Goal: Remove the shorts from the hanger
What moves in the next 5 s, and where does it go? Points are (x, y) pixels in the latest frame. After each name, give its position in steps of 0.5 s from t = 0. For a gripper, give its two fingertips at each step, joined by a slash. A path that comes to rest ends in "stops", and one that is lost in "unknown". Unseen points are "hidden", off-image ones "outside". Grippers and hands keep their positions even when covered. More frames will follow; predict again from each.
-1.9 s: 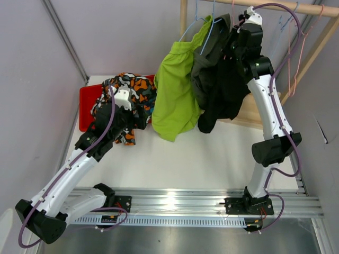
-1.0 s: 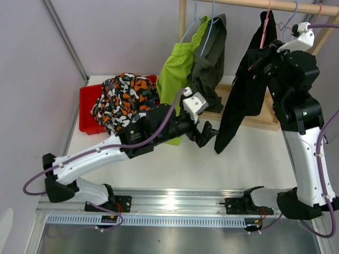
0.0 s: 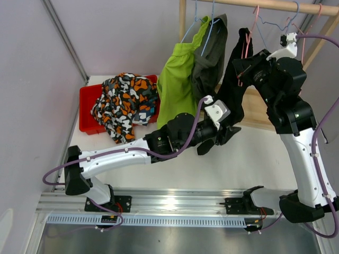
black shorts: (230, 93) (234, 101) (229, 101) (222, 105) (179, 107) (103, 106) (103, 88) (105, 86) stops
pink wire hanger: (246, 53) (252, 68) (258, 83) (268, 119) (263, 109) (257, 77) (259, 77) (261, 55) (268, 45) (272, 43) (272, 42)
robot's left gripper: (233, 118)/(241, 128) (225, 151)/(225, 151) (213, 158)/(213, 158) (231, 68)/(231, 68) (163, 73)/(163, 73) (83, 15)/(83, 15) (127, 66)/(127, 66) (122, 79)/(138, 76) (126, 85)/(142, 83) (124, 84)/(143, 82) (116, 89)/(136, 90)
robot's right gripper: (235, 61)/(235, 61) (244, 63)/(244, 63) (250, 56)/(250, 57) (265, 123)/(265, 123) (246, 101)/(246, 101) (247, 78)/(247, 78) (251, 82)/(251, 82) (250, 53)/(251, 53) (257, 47)/(257, 47) (264, 42)/(264, 42) (257, 36)/(270, 50)

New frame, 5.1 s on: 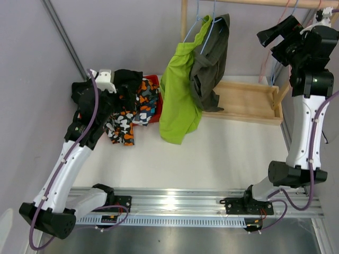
olive grey shorts: (209, 65) (209, 65) (209, 65) (209, 64) (212, 64) (224, 72) (214, 92) (218, 95) (222, 100) (199, 112) (200, 114)
blue wire hanger: (210, 29) (210, 29) (210, 29) (210, 28) (213, 27) (228, 33) (218, 54) (225, 58) (234, 66) (225, 77) (227, 79)
robot's left gripper: (115, 95)/(135, 95) (115, 103)/(135, 104) (118, 110)/(136, 110) (119, 110)/(137, 111) (124, 111)/(142, 113) (147, 106)/(164, 114) (208, 131)/(219, 150) (219, 126)/(232, 142) (221, 141)/(221, 141) (198, 165)/(198, 165) (193, 145)/(193, 145)
robot's right gripper: (259, 34)/(273, 48) (231, 28)/(250, 39) (195, 40)/(214, 47) (198, 41)/(204, 43) (205, 45)/(205, 45) (228, 37)/(228, 37) (208, 74)/(208, 74) (218, 76)/(218, 76) (226, 82)/(226, 82) stops

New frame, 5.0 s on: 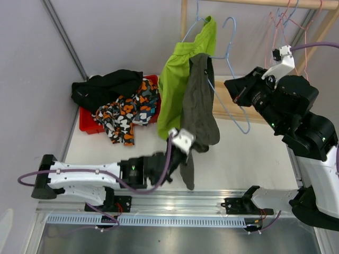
olive grey shorts: (200, 114) (158, 100) (116, 77) (123, 97) (121, 104) stops
blue wire hanger: (227, 79) (217, 111) (219, 116) (217, 110) (232, 90) (263, 56) (259, 46) (264, 41) stops
robot's left gripper: (193, 137)/(193, 137) (133, 61)/(133, 61) (94, 28)/(94, 28) (106, 66)/(107, 66) (84, 83)/(100, 74) (92, 85)/(112, 77) (105, 105)/(124, 101) (105, 105)/(124, 101) (105, 105)/(125, 101) (106, 105)/(126, 102) (108, 106)/(127, 103)
robot's right gripper: (227, 81)/(227, 81) (229, 121)/(229, 121) (219, 121)/(219, 122) (218, 117)/(218, 117) (234, 93)/(234, 93) (262, 58)/(262, 58) (258, 47)/(258, 47) (263, 38)/(263, 38) (256, 45)/(269, 54) (266, 11)/(286, 23) (185, 32)/(201, 37)

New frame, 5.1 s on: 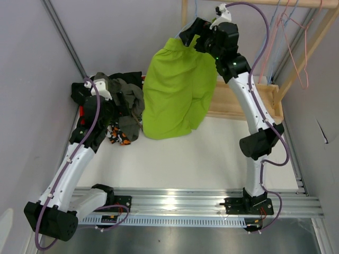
lime green shorts: (181, 83) (181, 83) (181, 84) (200, 78) (210, 82) (216, 95) (219, 103) (220, 114) (229, 139) (235, 154) (225, 159)
blue wire hanger: (194, 28) (194, 28) (194, 29) (203, 27) (219, 33) (218, 49) (214, 62) (216, 71) (229, 73) (210, 85) (168, 99)
robot's left gripper: (108, 106)/(127, 103) (108, 106)/(128, 102) (109, 106)/(128, 103) (110, 106)/(129, 103) (144, 107)/(160, 115) (181, 121)/(189, 139) (192, 119)/(198, 129) (181, 138)/(182, 139) (170, 156)/(170, 156) (193, 142)/(193, 142) (203, 140)/(204, 140)
robot's right gripper: (180, 35)/(197, 40) (169, 26)/(185, 30) (174, 30)/(175, 31) (177, 34)/(177, 34) (205, 46)/(205, 46) (199, 63)/(199, 63) (191, 78)/(191, 78) (180, 87)/(180, 87) (212, 52)/(212, 52) (211, 72)/(211, 72) (140, 90)/(140, 90)

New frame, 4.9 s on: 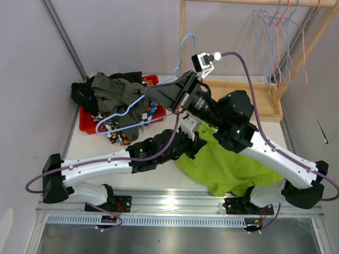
lime green shorts: (230, 161) (174, 135) (167, 126) (126, 95) (135, 110) (134, 110) stops
pink wire hanger: (273, 45) (270, 43) (271, 42) (268, 40) (262, 40) (261, 39) (261, 39) (261, 39) (263, 39) stops
blue wire hanger: (265, 42) (264, 42) (264, 41) (261, 40) (257, 40) stops
blue wire hanger: (162, 101) (228, 87) (190, 93) (206, 77) (219, 43) (219, 32) (224, 27) (226, 28) (235, 31) (236, 32) (234, 36)
robot's left gripper: (205, 141)/(205, 141) (139, 103)/(140, 103) (128, 84)/(128, 84) (79, 53)/(88, 48) (96, 106)/(110, 96) (95, 95)/(110, 85) (96, 95)/(111, 85) (97, 94)/(112, 85) (98, 93)/(113, 84) (96, 94)/(112, 86) (100, 108)/(118, 104)
robot's right gripper: (142, 89)/(142, 89) (213, 88)/(213, 88) (180, 91)/(180, 91) (196, 75)/(196, 75) (208, 35)/(208, 35) (207, 27)/(207, 27) (214, 20)/(214, 20) (217, 16)/(216, 27) (225, 17)/(228, 33) (230, 63)/(243, 75) (253, 96)/(274, 104)

